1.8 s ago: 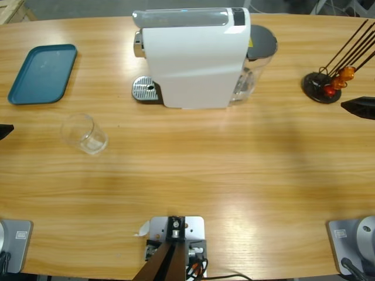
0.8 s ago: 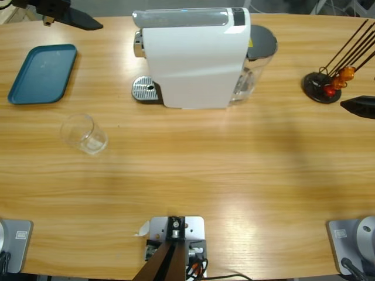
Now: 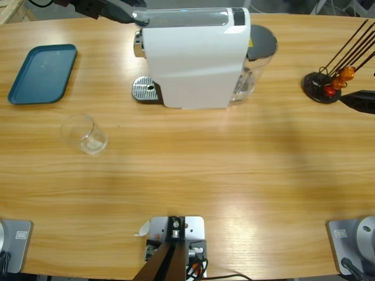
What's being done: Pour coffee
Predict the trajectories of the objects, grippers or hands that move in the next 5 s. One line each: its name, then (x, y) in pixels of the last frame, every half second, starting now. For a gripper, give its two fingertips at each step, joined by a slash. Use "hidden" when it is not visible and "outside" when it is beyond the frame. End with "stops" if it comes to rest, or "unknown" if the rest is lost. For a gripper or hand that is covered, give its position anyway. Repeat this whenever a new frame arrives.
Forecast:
silver coffee machine lever: (180, 18) (194, 14) (208, 11) (221, 7) stops
left gripper: (148, 23)/(145, 5) outside outside outside outside outside (66, 99)/(41, 58) (66, 102)/(42, 62) (67, 107)/(43, 67) (68, 112)/(44, 71) (67, 113)/(44, 72)
right gripper: (339, 98)/(340, 97) (338, 99)/(340, 98) (338, 100)/(340, 99) (337, 101)/(339, 100) (338, 91)/(342, 88) (338, 80)/(344, 77) (339, 72)/(346, 67) (341, 72)/(347, 67) (348, 67)/(352, 62) (354, 64)/(357, 60) (346, 72)/(351, 67)

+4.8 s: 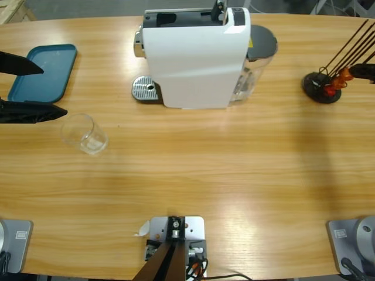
orange coffee capsule: (347, 73) (347, 73) (347, 73) (347, 73) (347, 72) (347, 71) (362, 54) hidden hidden hidden (141, 1)
left gripper: (68, 112)/(44, 72) (66, 113)/(43, 73) (66, 114)/(42, 73) (66, 114)/(42, 73) (66, 117)/(43, 76) (67, 124)/(45, 84) (67, 127)/(45, 87) (67, 129)/(45, 89) (71, 132)/(49, 92) (69, 135)/(47, 94) (66, 134)/(44, 94)
right gripper: (349, 71)/(353, 67) (342, 73)/(348, 68) (339, 75)/(346, 69) (341, 75)/(347, 69) (342, 75)/(348, 68) (343, 73)/(348, 66) (356, 56)/(363, 49) outside outside outside outside

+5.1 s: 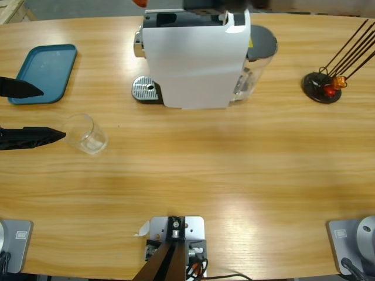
orange coffee capsule: (141, 1) (131, 5) (138, 7) (155, 16) (154, 16) hidden hidden hidden hidden hidden hidden
left gripper: (66, 134)/(44, 94) (66, 136)/(45, 95) (67, 142)/(46, 101) (67, 142)/(46, 102) (68, 143)/(46, 104) (68, 143)/(46, 103) (68, 143)/(46, 103) (66, 144)/(45, 104) (64, 150)/(44, 107) (62, 155)/(43, 109) (61, 159)/(44, 113)
right gripper: outside (131, 2)/(135, 0) (136, 4)/(139, 0) (149, 10)/(154, 6) (147, 9)/(152, 5) (124, 8)/(133, 3) (100, 6)/(114, 1) (86, 5)/(103, 0) outside outside outside

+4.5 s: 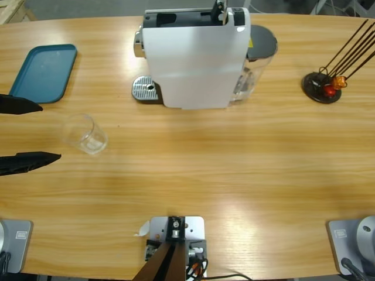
silver coffee machine lever: (221, 7) (219, 7) (217, 7) (210, 6) hidden (182, 11) (181, 11) (180, 13) (180, 17) stops
left gripper: (62, 155)/(43, 109) (61, 159)/(44, 113) (61, 163)/(44, 117) (58, 164)/(41, 116) (58, 164)/(41, 117) (58, 165)/(42, 118) (58, 165)/(42, 118) (58, 165)/(42, 119) (59, 166)/(42, 119) (56, 151)/(36, 108) (70, 143)/(49, 107)

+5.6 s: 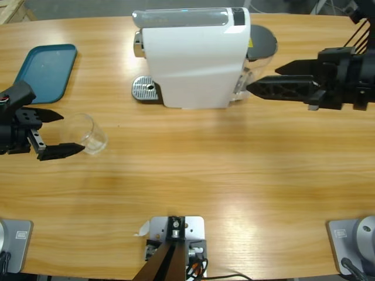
clear glass cup: (84, 134) (84, 134) (84, 134) (84, 134) (85, 135) (85, 135) (93, 118) (106, 84) (119, 69) (133, 70) (136, 73)
left gripper: (86, 147)/(64, 118) (98, 141)/(75, 114) (96, 143)/(76, 118) (94, 147)/(76, 122) (94, 148)/(77, 125) (95, 148)/(79, 125) (102, 130)/(88, 108) (113, 97)/(103, 73) (125, 82)/(118, 58) (139, 83)/(133, 58) (143, 85)/(137, 61)
right gripper: (246, 88)/(274, 71) (241, 89)/(269, 75) (240, 91)/(268, 78) (241, 93)/(268, 80) (241, 94)/(268, 81) (240, 93)/(267, 80) (241, 92)/(267, 80) (242, 91)/(267, 81) stops

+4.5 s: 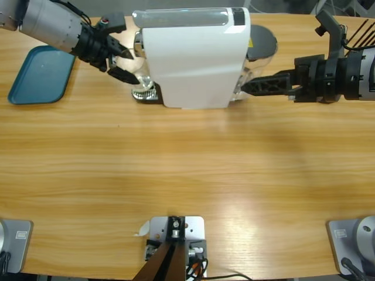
clear glass cup: (134, 70) (136, 73) (138, 76) stops
left gripper: (140, 83)/(134, 59) (143, 85)/(137, 61) (145, 87)/(140, 64) (146, 89)/(140, 63) (145, 90)/(138, 61) (131, 83)/(123, 54) (89, 97)/(71, 71) (63, 119)/(38, 97) (63, 126)/(38, 105) (67, 123)/(42, 103) (69, 122)/(43, 103)
right gripper: (240, 88)/(265, 80) (240, 88)/(265, 80) (241, 88)/(265, 80) (241, 89)/(265, 81) (241, 90)/(265, 82) (247, 97)/(271, 88) outside outside outside outside outside

